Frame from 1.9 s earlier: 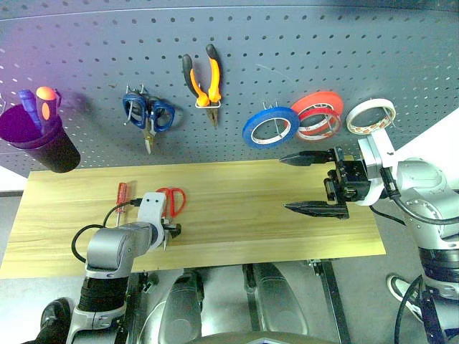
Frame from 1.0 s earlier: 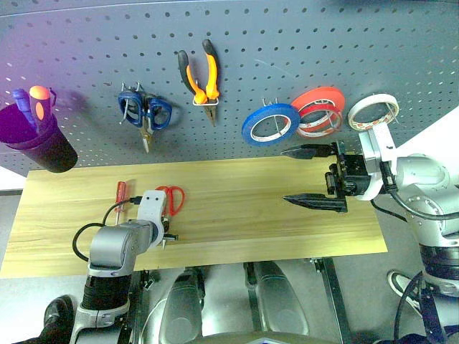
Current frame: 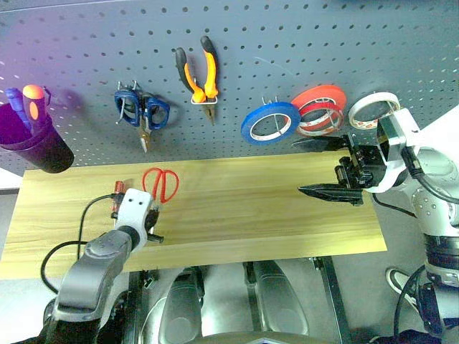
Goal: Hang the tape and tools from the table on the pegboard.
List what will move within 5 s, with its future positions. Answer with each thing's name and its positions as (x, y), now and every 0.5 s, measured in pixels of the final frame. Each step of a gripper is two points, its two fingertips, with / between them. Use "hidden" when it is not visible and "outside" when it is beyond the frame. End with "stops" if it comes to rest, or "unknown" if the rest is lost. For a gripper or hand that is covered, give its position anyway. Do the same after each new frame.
red-handled scissors: (158, 198) (146, 186) (146, 178) (142, 169) (138, 155) (140, 137) (142, 124) stops
left gripper: (152, 206)/(158, 208) (141, 198)/(148, 200) (140, 186)/(147, 190) (135, 174)/(143, 179) (132, 164)/(140, 168) (131, 153)/(150, 161) (119, 164)/(156, 178) (97, 190)/(137, 199) (74, 188)/(121, 188) (88, 199)/(131, 199) (100, 201)/(126, 201)
right gripper: (292, 144)/(298, 188) (296, 144)/(301, 187) (300, 152)/(307, 193) (302, 153)/(310, 194) (303, 152)/(309, 191) (303, 151)/(308, 190) (302, 152)/(307, 190) (301, 154)/(307, 192) stops

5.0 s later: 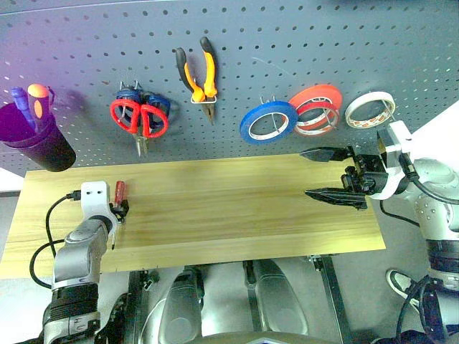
red-handled scissors: (139, 126) (140, 124) (139, 124) (141, 124) (146, 123) (163, 125) (172, 132) stops
red-handled screwdriver: (117, 211) (117, 215) (116, 215) (110, 201) (100, 184) (84, 159) (45, 77) (53, 70) (67, 77) (63, 117) (56, 123)
left gripper: (100, 201)/(126, 201) (113, 210)/(120, 209) (112, 210)/(120, 210) (107, 193)/(118, 196) (95, 176)/(109, 179) (76, 154)/(92, 158) (33, 71)/(55, 77) (41, 63)/(61, 68) (58, 73)/(75, 77) (53, 110)/(70, 116) (45, 120)/(62, 124)
right gripper: (299, 154)/(304, 192) (301, 152)/(306, 190) (302, 151)/(306, 189) (301, 147)/(306, 185) (298, 139)/(301, 176) (296, 134)/(306, 169) (300, 133)/(310, 168) (302, 134)/(312, 169) stops

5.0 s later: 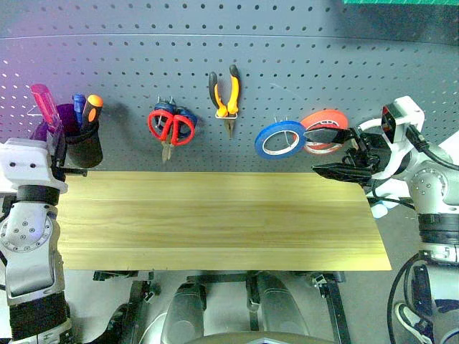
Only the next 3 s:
red-handled scissors: (171, 133) (172, 133) (172, 133) (172, 133) (169, 133) (167, 136) (171, 143)
red-handled screwdriver: (56, 123) (72, 136) (72, 136) hidden (72, 136) (72, 140) (82, 145)
left gripper: (45, 120)/(62, 124) (24, 112)/(77, 116) (23, 73)/(83, 78) (93, 31)/(152, 57) (199, 87)/(229, 117) (212, 166)/(229, 187) (190, 178)/(208, 192)
right gripper: (303, 134)/(311, 168) (304, 135)/(312, 169) (305, 133)/(313, 168) (304, 131)/(312, 166) (303, 135)/(309, 168) (298, 150)/(299, 181) (301, 164)/(297, 191)

